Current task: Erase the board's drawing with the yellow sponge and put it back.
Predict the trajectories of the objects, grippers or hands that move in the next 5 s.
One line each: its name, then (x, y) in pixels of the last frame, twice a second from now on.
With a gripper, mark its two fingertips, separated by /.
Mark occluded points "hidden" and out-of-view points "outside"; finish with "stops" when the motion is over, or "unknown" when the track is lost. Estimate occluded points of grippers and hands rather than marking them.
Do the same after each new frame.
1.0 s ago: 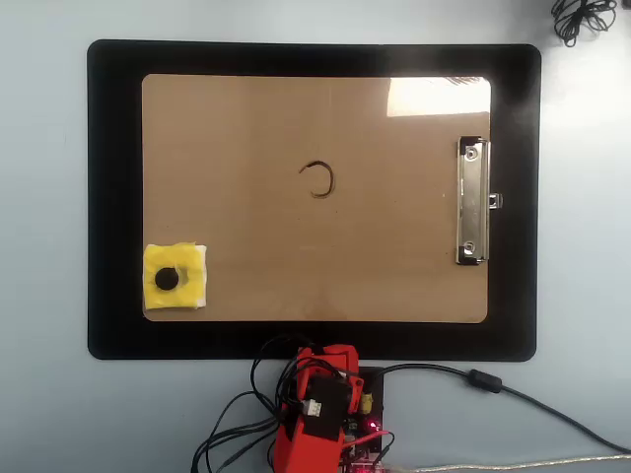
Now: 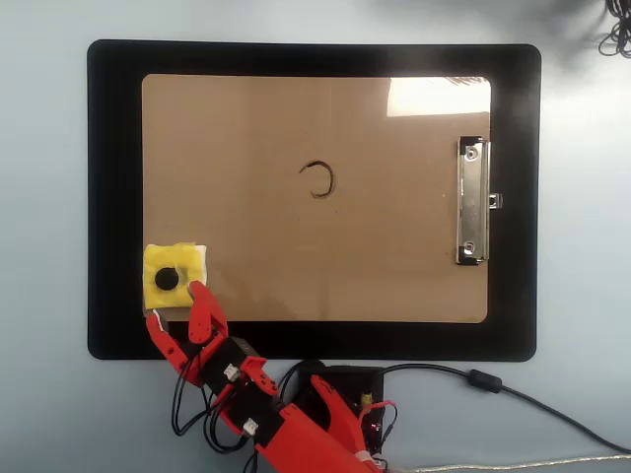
yellow sponge with black knob: (175, 276) (175, 276) (171, 275) (200, 260) (336, 204) (331, 162) (321, 181) (315, 222) (321, 211) (331, 186) (319, 186)
red robot gripper: (153, 312)/(194, 283) (150, 291)/(186, 261) (151, 283)/(176, 258) (179, 262)/(209, 245) (319, 192)/(354, 195) (315, 151)/(348, 153) (305, 171)/(337, 172) (299, 212)/(330, 213) (307, 201)/(338, 201) (318, 174)/(349, 176) (305, 175)/(336, 175)

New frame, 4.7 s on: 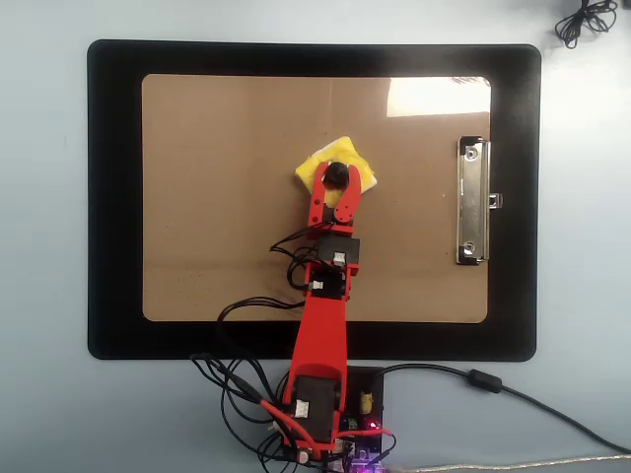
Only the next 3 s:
yellow sponge with black knob: (335, 175) (308, 193) (248, 227) (162, 271) (159, 262) (160, 253) (160, 253)
red robot gripper: (322, 164)/(353, 166) (293, 182)/(324, 181) (228, 220)/(260, 211) (139, 271)/(167, 250) (136, 284)/(173, 258) (230, 327)/(264, 314) (296, 357)/(322, 354)

